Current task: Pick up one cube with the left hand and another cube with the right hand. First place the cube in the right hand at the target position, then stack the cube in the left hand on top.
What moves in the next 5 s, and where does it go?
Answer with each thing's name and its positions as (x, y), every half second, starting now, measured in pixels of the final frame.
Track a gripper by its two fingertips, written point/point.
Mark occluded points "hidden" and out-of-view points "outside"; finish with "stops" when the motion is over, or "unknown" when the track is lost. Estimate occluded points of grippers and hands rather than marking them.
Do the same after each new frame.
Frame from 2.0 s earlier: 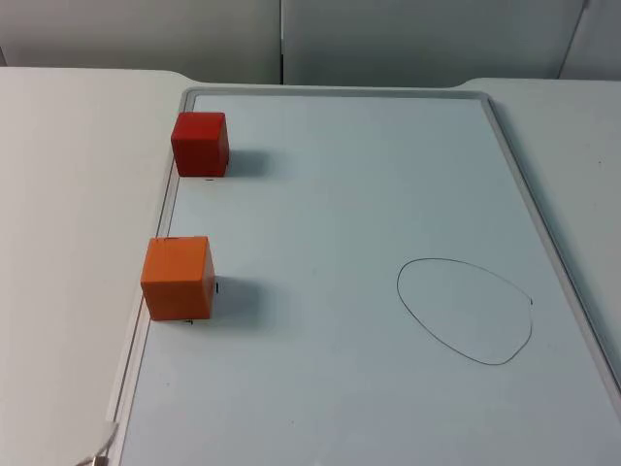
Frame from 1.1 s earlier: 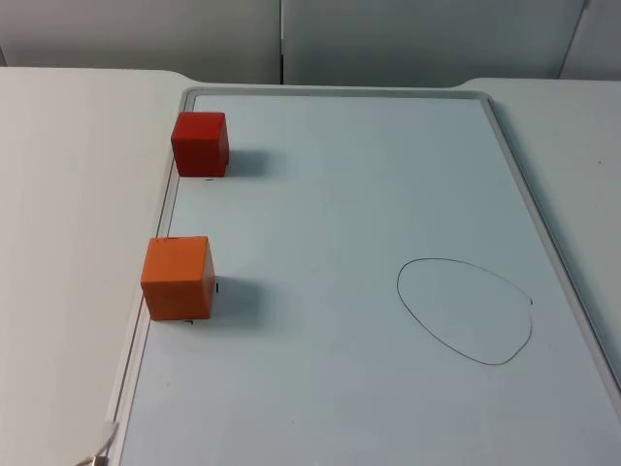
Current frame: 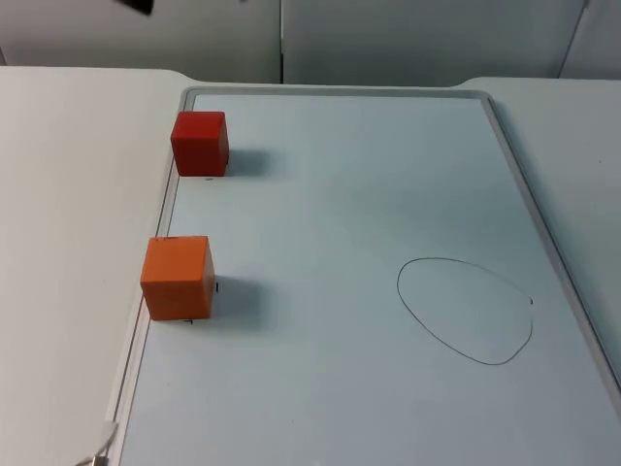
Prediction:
red cube: (200, 144) (200, 144) (202, 143) (202, 143) (203, 143) (201, 116) (179, 0) hidden hidden hidden hidden
robot's left gripper: (166, 19)/(239, 9) (183, 119)/(249, 113) (179, 144)/(244, 140) (181, 132)/(245, 128) (183, 142)/(238, 140) (187, 144)/(227, 142) outside outside outside outside outside

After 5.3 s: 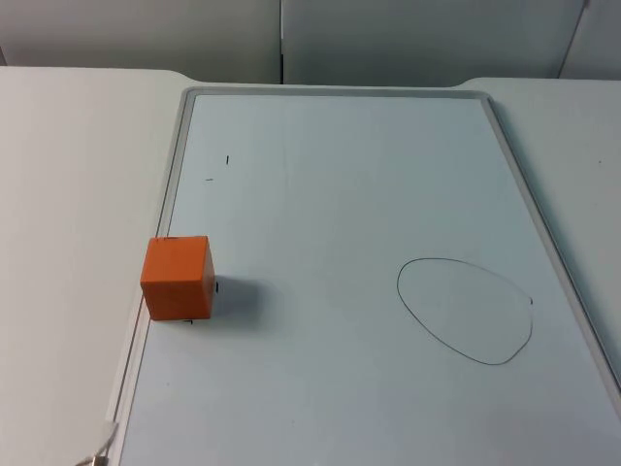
orange cube: (179, 278) (179, 278) (179, 278) (179, 278) (179, 278) (178, 280) (207, 237) hidden hidden (619, 194) (619, 200)
robot's right gripper: outside (180, 168)/(228, 101) (177, 253)/(210, 186) (157, 283)/(190, 216) (163, 324)/(192, 257) (166, 315)/(187, 263) (196, 286)/(208, 246) outside outside outside outside

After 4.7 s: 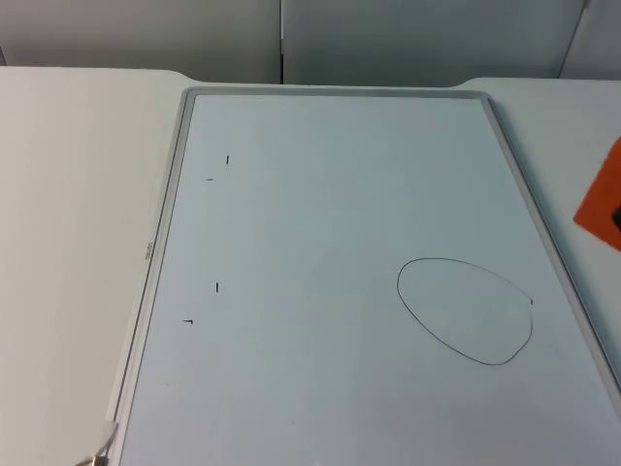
red cube: hidden hidden hidden hidden hidden hidden hidden hidden (420, 57) (504, 174) (496, 233)
orange cube: (619, 194) (619, 204) (514, 304) (500, 301) (486, 298) stops
robot's left gripper: outside outside outside outside outside outside outside outside (423, 63)/(481, 82) (501, 180)/(548, 210) (485, 218)/(526, 251)
robot's right gripper: outside (615, 221)/outside (492, 314)/(536, 294) (463, 315)/(505, 298) (459, 316)/(501, 299) (433, 310)/(508, 283) outside outside stops

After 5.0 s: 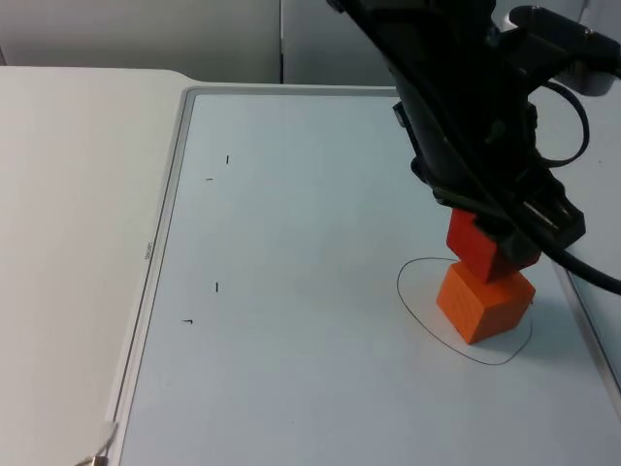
red cube: (496, 233) (505, 254) (504, 252) (505, 255) (506, 257) stops
robot's left gripper: (485, 218)/(526, 251) (490, 236)/(530, 271) (489, 235)/(528, 271) (488, 239)/(527, 274) (489, 238)/(528, 273) (479, 237)/(536, 288) (502, 175)/(568, 225) outside outside stops

